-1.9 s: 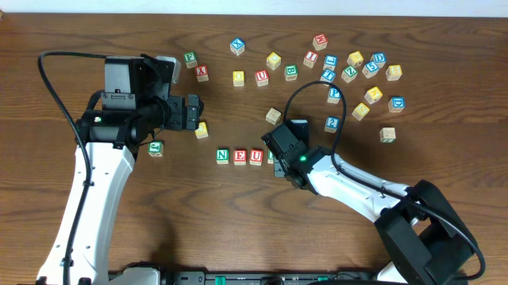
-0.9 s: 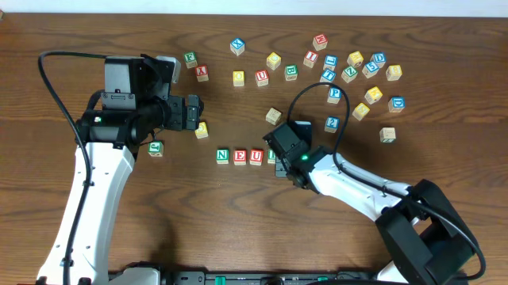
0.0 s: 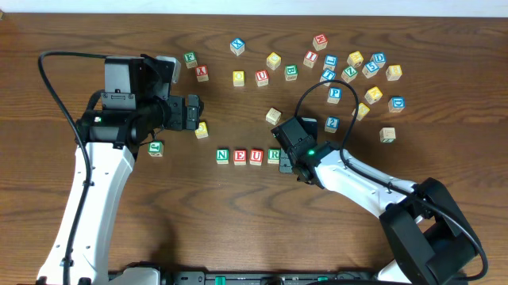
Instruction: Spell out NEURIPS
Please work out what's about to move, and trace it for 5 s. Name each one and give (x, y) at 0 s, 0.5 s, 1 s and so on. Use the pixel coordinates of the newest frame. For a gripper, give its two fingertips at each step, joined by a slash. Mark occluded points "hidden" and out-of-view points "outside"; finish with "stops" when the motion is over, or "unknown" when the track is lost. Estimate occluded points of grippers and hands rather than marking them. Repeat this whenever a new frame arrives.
robot's right gripper: (293, 159)/(299, 159) (292, 159)/(298, 159) (291, 159)/(297, 160) (291, 160)/(297, 160) (291, 160)/(297, 160) (287, 162)/(296, 162) (286, 164)/(297, 165) (286, 165)/(298, 166) (287, 166)/(299, 167) (286, 163)/(298, 163) (285, 153)/(297, 153)

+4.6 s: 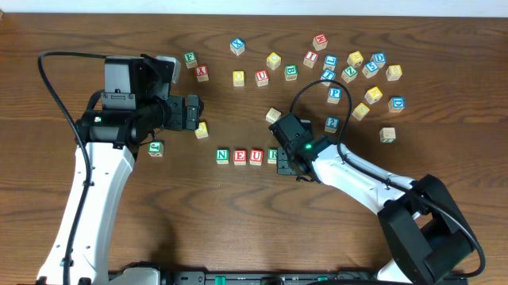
robot's right gripper: (287, 164)/(298, 164) (285, 153)/(297, 153) (295, 155)/(302, 155) (293, 175)/(301, 174) (284, 178)/(292, 178) (289, 180)/(297, 180) (291, 181)/(299, 181) (293, 181)/(301, 182) (295, 181)/(302, 181) (295, 177)/(302, 177) (296, 172)/(303, 172)

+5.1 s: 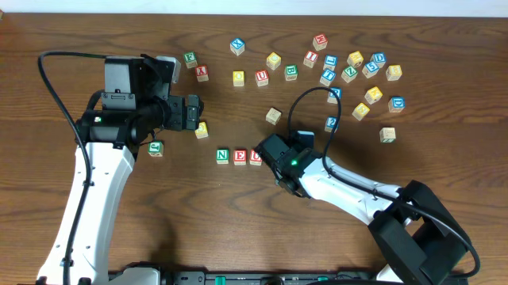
robot's right gripper: (297, 172)/(304, 172) (294, 168)/(300, 168) (293, 165)/(300, 165) (294, 166)/(300, 166) (299, 179)/(306, 179) (292, 157)/(304, 158) (300, 134)/(316, 135) (313, 96)/(335, 100) (316, 74)/(345, 76) (321, 62)/(351, 63) (336, 60)/(367, 62)

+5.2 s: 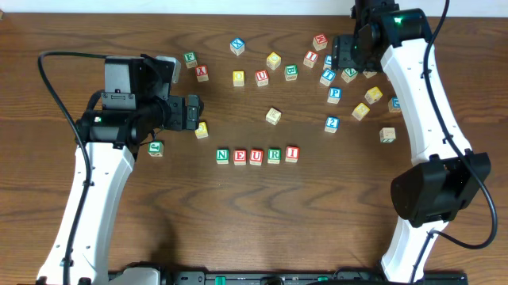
robot's right gripper: (336, 60)/(367, 62) (330, 77)/(356, 78) (329, 78)/(355, 79) (324, 82)/(349, 83) (319, 87)/(341, 88) (323, 87)/(345, 90) (325, 90)/(347, 93) (326, 93)/(346, 96) (326, 95)/(345, 98) (326, 91)/(345, 93) (322, 88)/(340, 90)

